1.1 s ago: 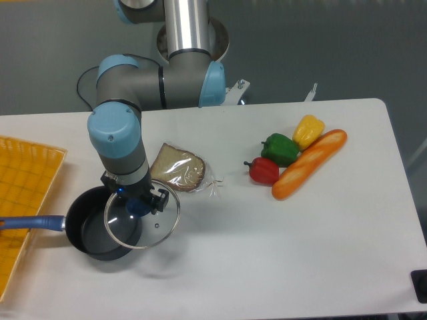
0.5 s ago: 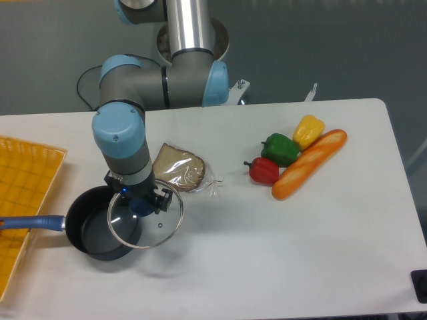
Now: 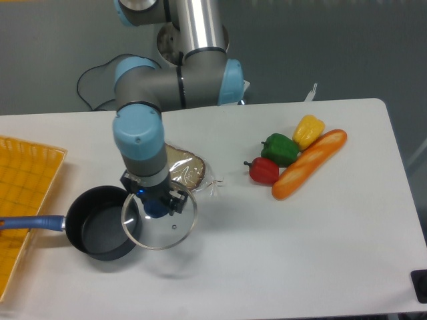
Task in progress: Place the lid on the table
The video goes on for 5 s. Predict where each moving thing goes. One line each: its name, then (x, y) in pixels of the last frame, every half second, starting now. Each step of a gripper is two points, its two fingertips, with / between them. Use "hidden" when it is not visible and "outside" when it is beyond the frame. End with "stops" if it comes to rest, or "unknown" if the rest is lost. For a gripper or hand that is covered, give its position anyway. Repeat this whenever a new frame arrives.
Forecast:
glass lid with blue knob: (159, 215) (178, 218) (198, 221) (216, 225) (233, 229) (244, 232) (252, 235) (253, 238) stops
gripper: (167, 211)/(150, 204) (193, 213)/(177, 206) (210, 218)/(194, 210) (226, 222)/(211, 214) (244, 226)/(228, 218) (257, 228)/(242, 220) (262, 231)/(247, 223) (263, 234)/(247, 226) stops

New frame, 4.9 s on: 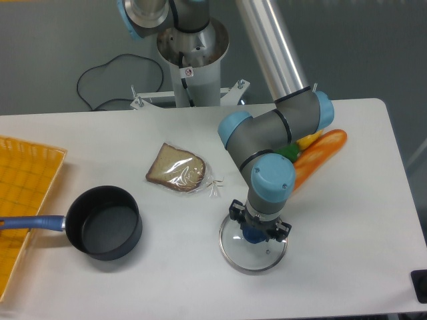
gripper: (264, 236)/(248, 229) (264, 238)/(248, 231) (264, 239)/(248, 231) (265, 240)/(245, 230) (267, 241)/(243, 229) (268, 241)/(242, 228) (272, 242)/(240, 226) (272, 241)/(240, 225) (272, 239)/(239, 223) (271, 235)/(237, 221) (274, 230)/(239, 216)

